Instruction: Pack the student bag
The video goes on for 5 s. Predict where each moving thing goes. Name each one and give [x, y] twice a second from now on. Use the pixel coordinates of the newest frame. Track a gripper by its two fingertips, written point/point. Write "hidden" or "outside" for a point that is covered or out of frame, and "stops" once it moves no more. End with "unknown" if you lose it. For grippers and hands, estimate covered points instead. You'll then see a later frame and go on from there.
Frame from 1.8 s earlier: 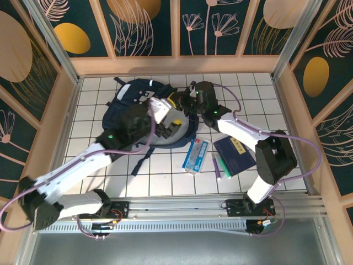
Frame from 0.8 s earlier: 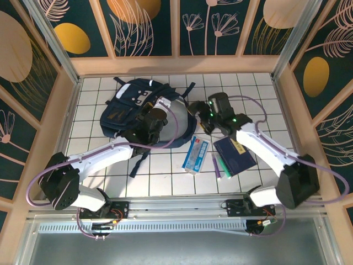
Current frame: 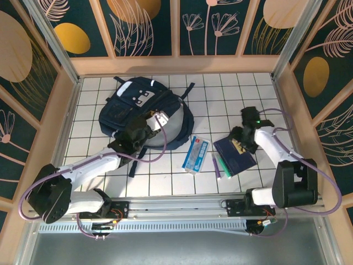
navy notebook with yellow label: [235, 155] [235, 155] [235, 155] [230, 151] [229, 150] [226, 147] [221, 144] [216, 137] [220, 136] [223, 134] [224, 133]
robot's left gripper: [154, 113]/[154, 113] [161, 97]/[175, 115] [215, 117]/[227, 128] [220, 127]/[232, 135] [213, 129]/[226, 134] [214, 130]/[225, 134] [204, 119]/[217, 122] [200, 129]/[214, 128] [201, 133]/[211, 132] [209, 121]/[221, 120] [207, 129]/[219, 127]
robot's right gripper: [232, 139]/[247, 148] [243, 140]/[255, 150] [251, 149]/[259, 165] [245, 150]/[249, 159] [245, 146]/[249, 154] [251, 147]/[258, 160] [232, 138]/[238, 146] [242, 126]/[252, 135] [223, 129]/[232, 132] [243, 132]/[248, 135] [234, 134]/[239, 138]

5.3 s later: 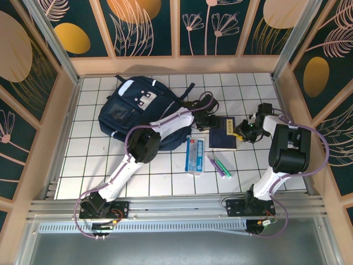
navy notebook with yellow label: [223, 133] [222, 133] [222, 132] [222, 132] [221, 133] [219, 133] [216, 133] [215, 132] stops
robot's left gripper: [208, 129]/[217, 127] [209, 129]/[215, 127] [210, 128]/[213, 128] [217, 120]/[217, 120] [223, 127]/[228, 127] [211, 125]/[218, 126] [196, 130]/[205, 131] [207, 133]/[213, 132] [201, 131]/[210, 130] [197, 125]/[207, 124] [198, 129]/[208, 128]
robot's right gripper: [234, 134]/[236, 136] [234, 136]/[234, 137] [234, 137]/[234, 137] [233, 137]/[233, 137] [228, 135]/[228, 135] [228, 134]/[228, 134] [228, 135]/[228, 135] [227, 135]/[227, 135] [225, 133]/[229, 137] [223, 127]/[229, 131] [223, 132]/[226, 134]

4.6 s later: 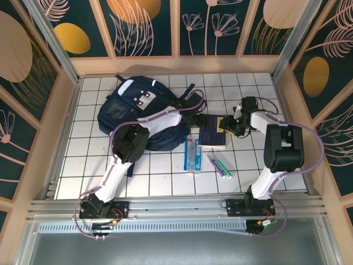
navy notebook with yellow label: [212, 131] [212, 131] [213, 131] [215, 129] [211, 122] [206, 114] [201, 108] [195, 108] [194, 107] [203, 106] [225, 111]
robot's left gripper: [196, 125]/[206, 124] [199, 129]/[209, 128] [200, 129]/[206, 128] [208, 128]/[209, 127] [212, 120]/[213, 120] [200, 109]/[201, 109] [189, 109]/[189, 109] [181, 109]/[181, 109] [181, 109]/[182, 108] [172, 111]/[177, 110] [168, 128]/[178, 131]
robot's right gripper: [221, 128]/[228, 131] [224, 132]/[225, 133] [225, 132]/[225, 132] [225, 133]/[225, 133] [222, 125]/[227, 128] [212, 111]/[215, 112] [204, 110]/[204, 110] [205, 105]/[203, 108] [196, 109]/[197, 111] [206, 106]/[206, 106] [227, 112]/[227, 113]

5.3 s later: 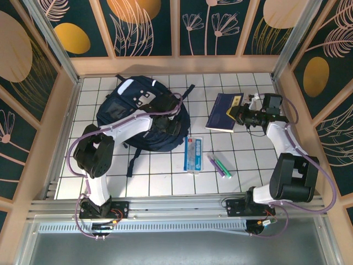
navy backpack: [143, 114] [143, 113] [149, 114] [156, 118] [163, 121] [165, 120] [165, 118] [165, 116] [164, 115] [163, 114] [165, 112]
navy notebook with yellow label: [225, 113] [224, 113] [195, 123] [178, 119] [161, 115] hidden hidden hidden hidden hidden hidden
blue and clear pencil case: [193, 155] [193, 155] [192, 156] [193, 159] [194, 162] stops
robot's left gripper: [166, 126]/[175, 129] [169, 127]/[169, 127] [162, 100]/[162, 100] [162, 94]/[162, 94] [164, 91]/[164, 91] [167, 90]/[167, 90] [167, 89]/[167, 89] [163, 89]/[163, 89] [180, 104]/[184, 107] [151, 101]/[162, 111] [144, 121]/[148, 135]
robot's right gripper: [227, 113]/[228, 114] [226, 114]/[227, 115] [197, 124]/[198, 124] [170, 127]/[170, 127] [163, 114]/[164, 115] [163, 107]/[163, 108] [165, 106]/[168, 115] [187, 103]/[192, 110] [204, 111]/[213, 115] [197, 121]/[210, 129] [196, 125]/[196, 125]

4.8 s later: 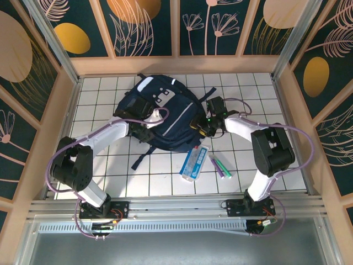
navy backpack: [163, 114] [168, 109] [173, 104] [176, 98] [183, 98] [187, 101] [182, 103] [173, 106] [164, 108] [160, 110] [157, 111]
robot's left gripper: [142, 122]/[149, 135] [147, 123]/[150, 137] [146, 130]/[147, 143] [155, 121]/[155, 121] [162, 119]/[162, 119] [166, 121]/[166, 121] [162, 124]/[162, 124] [143, 118]/[146, 124] [177, 123]/[179, 143] [173, 134]/[173, 135] [147, 118]/[149, 128]
robot's right gripper: [192, 126]/[199, 131] [202, 114]/[203, 114] [211, 103]/[214, 105] [213, 103]/[219, 107] [183, 131]/[191, 131] [184, 122]/[187, 122] [192, 124]/[193, 124] [210, 130]/[210, 130] [188, 136]/[188, 136] [200, 134]/[200, 134] [200, 130]/[200, 130]

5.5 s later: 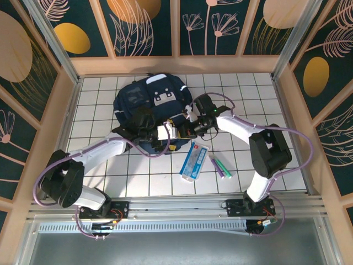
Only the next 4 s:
robot's left gripper: [173, 127]/[175, 146] [168, 137]/[168, 137] [155, 143]/[155, 143] [161, 136]/[161, 136] [163, 137]/[163, 137] [162, 136]/[162, 136] [149, 133]/[150, 137] [160, 126]/[164, 141] [160, 133]/[160, 133]
robot's right gripper: [179, 137]/[179, 137] [182, 138]/[182, 138] [200, 123]/[200, 123] [172, 136]/[178, 136] [171, 137]/[176, 136] [178, 134]/[178, 134] [194, 126]/[194, 126] [172, 131]/[172, 131] [186, 125]/[186, 125]

